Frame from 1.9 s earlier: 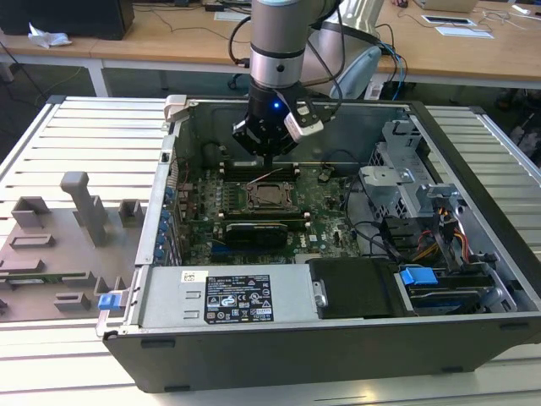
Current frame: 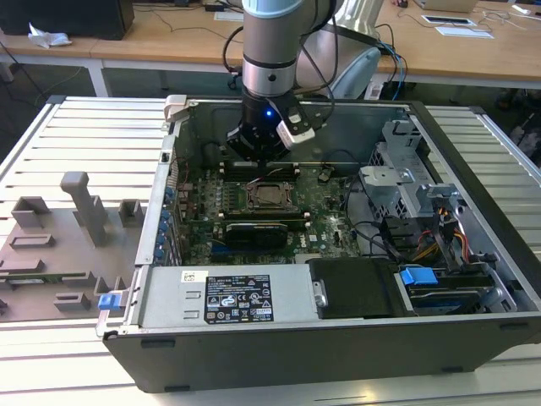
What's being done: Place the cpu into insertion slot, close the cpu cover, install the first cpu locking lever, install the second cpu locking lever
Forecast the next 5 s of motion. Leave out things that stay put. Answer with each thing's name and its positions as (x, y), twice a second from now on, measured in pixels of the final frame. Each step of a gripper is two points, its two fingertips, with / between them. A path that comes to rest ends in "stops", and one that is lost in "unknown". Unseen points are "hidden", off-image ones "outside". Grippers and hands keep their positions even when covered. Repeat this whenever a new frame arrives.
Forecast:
gripper: (262, 177)/(261, 177) (261, 176)/(261, 176) (263, 177)/(262, 177) (264, 177)/(263, 177) (264, 178)/(264, 178) (265, 179)/(264, 179) (265, 180)/(264, 180) (265, 181)/(264, 181) (268, 181)/(268, 181) (273, 181)/(272, 181) (275, 182)/(274, 182)

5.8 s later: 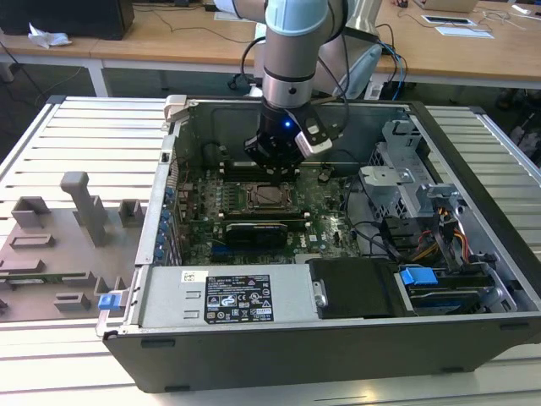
gripper: (276, 183)/(276, 183) (277, 183)/(277, 183) (278, 179)/(277, 179) (278, 174)/(278, 174) (279, 170)/(278, 170) (279, 167)/(279, 167) (279, 164)/(279, 164) (280, 159)/(280, 159) (280, 154)/(280, 154) stops

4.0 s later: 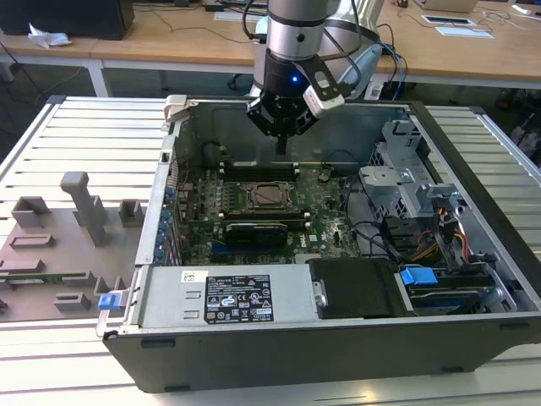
gripper: (280, 154)/(280, 154) (280, 154)/(280, 154) (280, 153)/(280, 153) (280, 153)/(280, 153) (281, 156)/(281, 156) (281, 158)/(281, 158) (282, 163)/(282, 163) (282, 166)/(282, 166) (283, 167)/(282, 167) (283, 170)/(283, 170) (283, 172)/(283, 172)

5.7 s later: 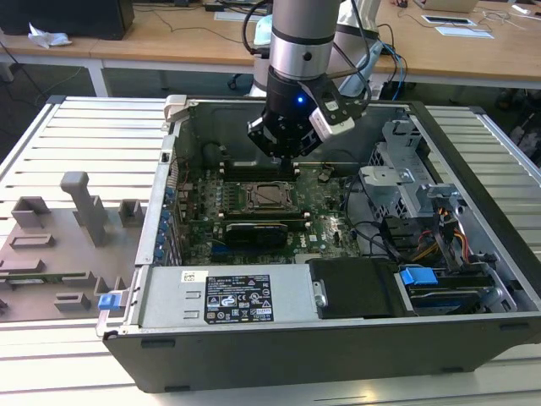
gripper: (284, 175)/(284, 175) (284, 178)/(284, 178) (285, 180)/(284, 180) (285, 181)/(284, 181) (285, 183)/(285, 183) (285, 186)/(285, 186) (286, 188)/(286, 188) (286, 190)/(286, 190) (286, 192)/(286, 192) stops

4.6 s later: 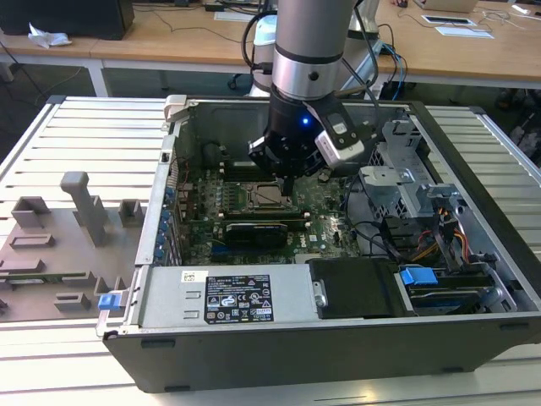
gripper: (287, 194)/(286, 194) (287, 196)/(287, 196) (287, 197)/(287, 197) (287, 197)/(287, 197) (287, 197)/(287, 197) (287, 198)/(286, 198) (287, 199)/(286, 199) (286, 201)/(286, 201) (286, 202)/(286, 202) stops

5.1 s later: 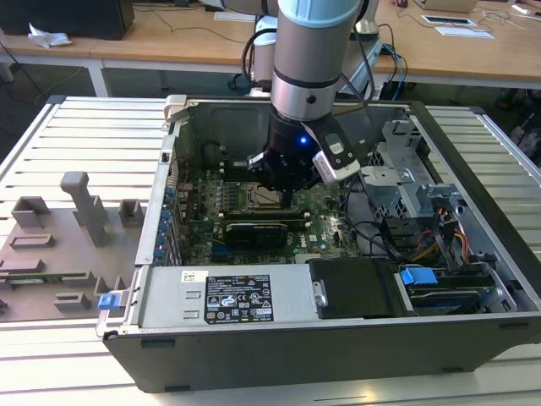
thin metal cpu locking lever: (273, 201) (273, 201) (273, 202) (273, 202) (273, 205) (272, 209) stops
gripper: (286, 206)/(285, 206) (285, 208)/(285, 208) (285, 205)/(284, 205) (278, 202)/(277, 202) (271, 204)/(271, 204) (270, 208)/(270, 208) (270, 211)/(269, 211) (269, 214)/(269, 214) (269, 216)/(269, 216) stops

